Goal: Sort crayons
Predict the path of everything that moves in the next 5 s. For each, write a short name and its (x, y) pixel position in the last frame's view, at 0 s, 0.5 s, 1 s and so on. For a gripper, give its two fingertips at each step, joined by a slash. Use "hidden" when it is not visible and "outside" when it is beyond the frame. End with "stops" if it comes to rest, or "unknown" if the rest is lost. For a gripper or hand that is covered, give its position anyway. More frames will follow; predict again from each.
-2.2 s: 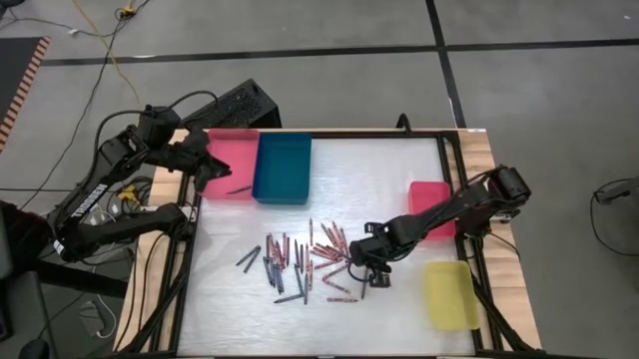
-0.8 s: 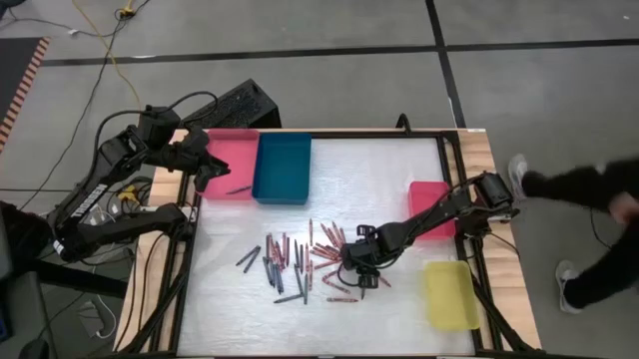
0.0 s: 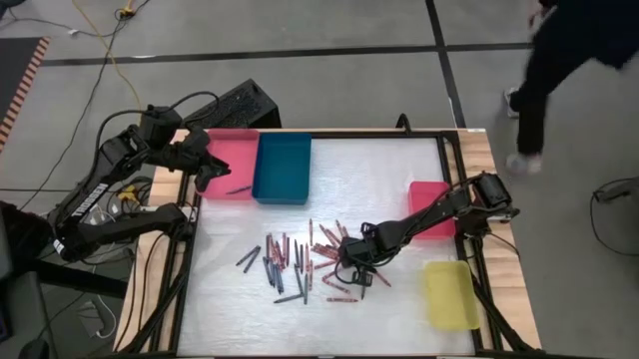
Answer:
purple-red crayon: (339, 240) hidden hidden hidden hidden hidden hidden hidden hidden hidden (292, 179)
robot's left gripper: (228, 165)/(231, 170) (228, 165)/(231, 170) (225, 160)/(229, 164) (226, 156)/(229, 160) (223, 151)/(227, 155) (230, 150)/(233, 155) (224, 152)/(227, 157) (226, 160)/(228, 165) (227, 161)/(229, 166) (227, 162)/(229, 168) (228, 166)/(231, 172)
robot's right gripper: (358, 263)/(358, 263) (352, 263)/(352, 262) (330, 227)/(330, 227) (302, 181)/(302, 180) (291, 158)/(291, 158) (277, 164)/(277, 164) (281, 171)/(281, 171) (286, 174)/(286, 174) (287, 177)/(288, 176) (287, 178)/(288, 175) (278, 163)/(280, 160)

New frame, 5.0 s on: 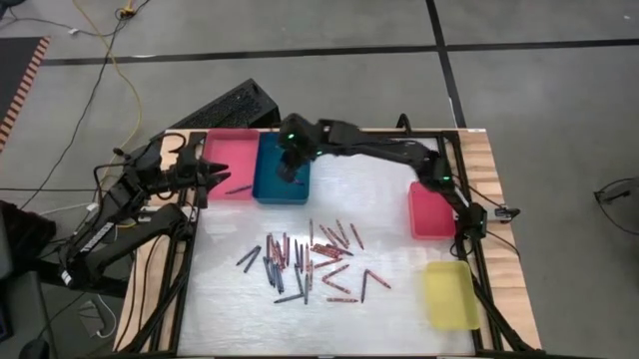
robot's right gripper: (280, 162)/(282, 159) (329, 184)/(331, 180) (337, 230)/(339, 225) (358, 245)/(361, 242) (354, 243)/(358, 238) (354, 236)/(362, 230) (356, 240)/(364, 234) (357, 248)/(365, 242) (358, 244)/(366, 239) (357, 242)/(364, 236) (356, 239)/(361, 235)

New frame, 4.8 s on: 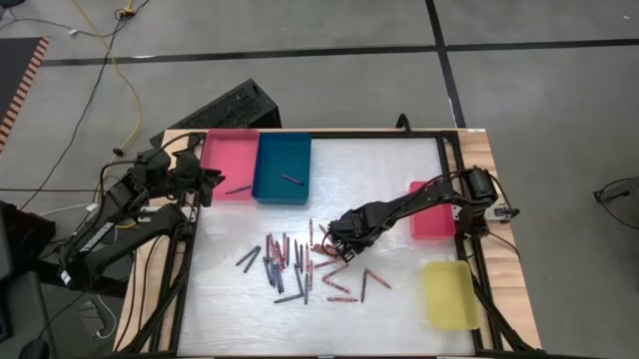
robot's left gripper: (222, 173)/(225, 177) (223, 174)/(226, 178) (223, 175)/(227, 179) (222, 173)/(225, 177) (214, 153)/(219, 157) (210, 156)/(215, 159) (208, 155)/(214, 158) (204, 150)/(210, 152) (197, 156)/(203, 156) stops
robot's right gripper: (356, 241)/(362, 236) (357, 234)/(358, 232) (356, 232)/(356, 232) (341, 215)/(341, 215) (329, 200)/(329, 200) (384, 196)/(384, 196) (427, 217)/(427, 217) (433, 214)/(433, 214) (431, 201)/(431, 201) (421, 198)/(427, 197) (397, 182)/(404, 181)

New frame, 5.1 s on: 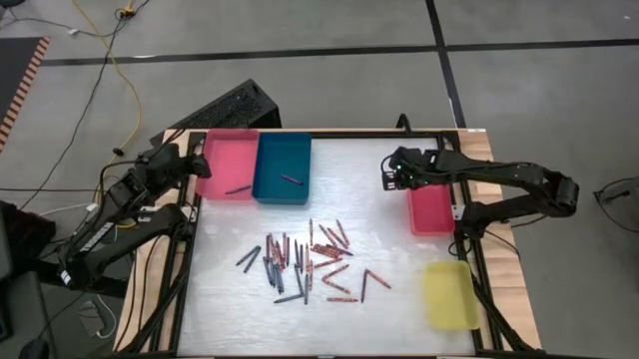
robot's left gripper: (197, 154)/(203, 154) (207, 152)/(213, 153) (221, 162)/(225, 165) (223, 164)/(226, 167) (222, 164)/(225, 167) (221, 169)/(225, 171) stops
robot's right gripper: (396, 183)/(402, 182) (361, 212)/(366, 208) (381, 269)/(385, 264) (378, 274)/(382, 268) (373, 266)/(377, 260) (369, 243)/(372, 237) (369, 239)/(372, 232) (382, 278)/(385, 271) (379, 286)/(381, 279) (381, 277)/(383, 274) (381, 273)/(381, 273)

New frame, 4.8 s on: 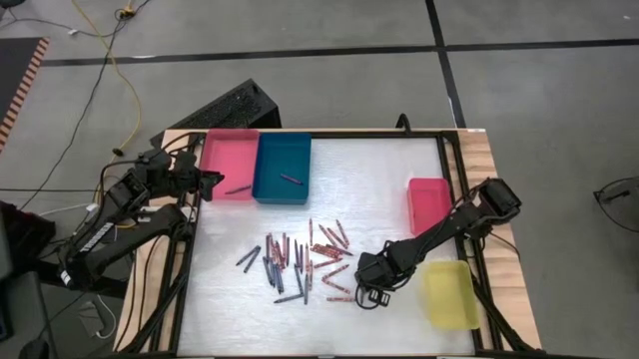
robot's right gripper: (382, 275)/(383, 274) (387, 255)/(387, 255) (412, 217)/(412, 217) (434, 204)/(434, 204) (432, 201)/(432, 201) (427, 201)/(427, 201) (425, 201)/(429, 199) (387, 189)/(391, 187) (350, 214)/(353, 211) (339, 228)/(343, 223) (341, 231)/(347, 223)

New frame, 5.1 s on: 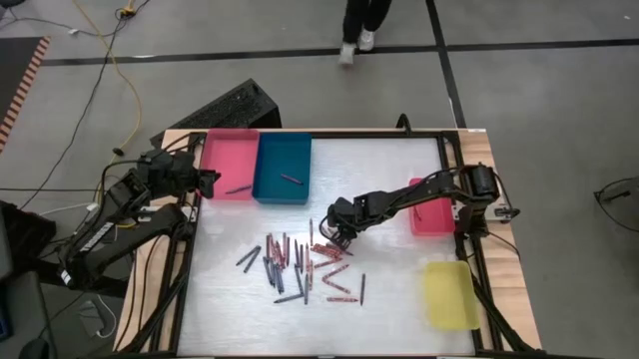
robot's right gripper: (344, 230)/(349, 223) (352, 228)/(355, 225) (354, 230)/(354, 230) (386, 234)/(386, 233) (407, 255)/(407, 255) (437, 286)/(437, 286) (464, 294)/(464, 294) (453, 291)/(453, 291) (450, 289)/(451, 289) (446, 290)/(451, 289) (405, 260)/(409, 258)

